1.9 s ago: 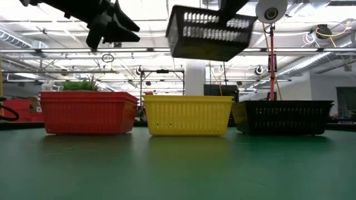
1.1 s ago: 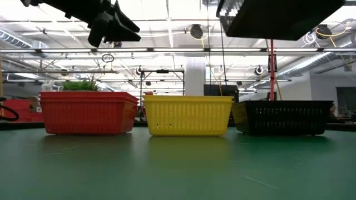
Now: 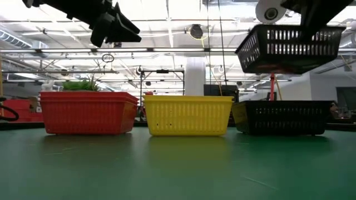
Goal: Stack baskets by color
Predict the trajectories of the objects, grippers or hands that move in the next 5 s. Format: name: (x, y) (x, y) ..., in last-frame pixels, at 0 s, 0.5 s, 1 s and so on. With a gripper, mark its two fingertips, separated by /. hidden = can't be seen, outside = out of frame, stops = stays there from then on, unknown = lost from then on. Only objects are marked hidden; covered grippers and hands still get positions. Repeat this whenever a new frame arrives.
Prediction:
black plastic basket: (290, 48) (278, 61) (274, 63) (273, 67) (275, 83) (276, 91) (276, 92) (279, 96) (281, 109) (282, 114) (282, 114)
robot's left gripper: (140, 32)/(142, 40) (146, 35)/(147, 41) (151, 29)/(152, 30) (152, 29)/(152, 29) (152, 29)/(152, 29) (152, 29)/(151, 29) (152, 30)/(152, 31) (152, 32)/(152, 33) (152, 32)/(152, 33) (152, 35)/(153, 35) (151, 36)/(153, 35)
robot's right gripper: (301, 48)/(300, 48) (286, 65)/(285, 65) (279, 64)/(279, 64) (278, 65)/(278, 65) (284, 86)/(284, 86) (281, 93)/(281, 93) (280, 92)/(280, 92) (284, 97)/(283, 96) (287, 91)/(279, 91) (255, 53)/(249, 56) (222, 47)/(221, 48)

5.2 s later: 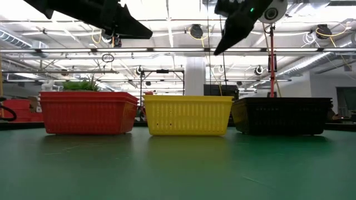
yellow plastic basket: hidden hidden hidden hidden hidden (195, 95) (199, 80) (204, 59) (211, 42) (209, 26) (201, 20)
robot's left gripper: (151, 37)/(153, 35) (151, 37)/(153, 36) (151, 37)/(153, 36) (151, 37)/(153, 35) (151, 37)/(153, 35) (151, 37)/(153, 35) (151, 36)/(153, 35) outside outside outside outside
robot's right gripper: (215, 56)/(214, 56) (207, 87)/(205, 86) (205, 103)/(202, 102) (205, 116)/(202, 114) (205, 117)/(205, 116) (203, 100)/(203, 100) (206, 74)/(206, 74) (223, 45)/(223, 45) (238, 34)/(238, 34) (247, 21)/(246, 21) (241, 17)/(240, 16)

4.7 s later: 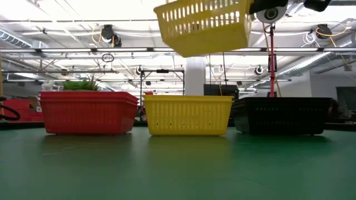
yellow plastic basket: (204, 25) (200, 17) (200, 17) (197, 11) (193, 12) (195, 12) (203, 52) (191, 69) (190, 84) (189, 91) (189, 101)
robot's left gripper: outside outside (201, 8)/(200, 7) (200, 3)/(200, 3) outside outside (211, 44)/(211, 43) (198, 67)/(198, 67) (198, 80)/(198, 80) stops
robot's right gripper: (244, 20)/(244, 19) (240, 16)/(240, 15) (241, 17)/(240, 16) (239, 15)/(230, 13) outside outside outside outside stops

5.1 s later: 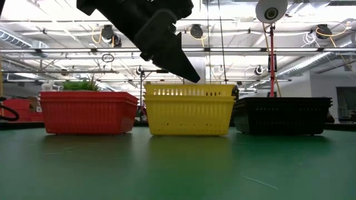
robot's left gripper: (198, 81)/(199, 81) (193, 41)/(194, 38) (167, 17)/(168, 14) (156, 37)/(157, 34) (155, 44)/(155, 44) (127, 49)/(127, 48) (112, 58)/(112, 58) (112, 56)/(112, 56) (105, 60)/(105, 60) (101, 60)/(101, 60) (100, 60)/(100, 60)
robot's right gripper: outside outside outside (292, 15)/(291, 15) (292, 40)/(292, 40) (287, 47)/(287, 47) (284, 64)/(284, 64) (286, 72)/(286, 72) (290, 65)/(290, 65) (292, 49)/(292, 49) (280, 57)/(280, 57)

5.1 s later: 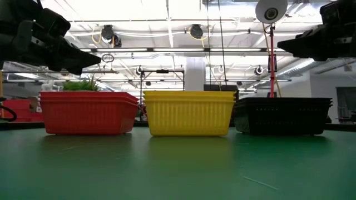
robot's left gripper: (100, 60)/(100, 60) (100, 60)/(100, 60) (100, 57)/(100, 57) (95, 48)/(95, 48) (87, 41)/(86, 41) (81, 45)/(80, 45) stops
robot's right gripper: (279, 58)/(279, 58) (277, 60)/(277, 60) (275, 57)/(275, 57) (275, 52)/(275, 52) stops

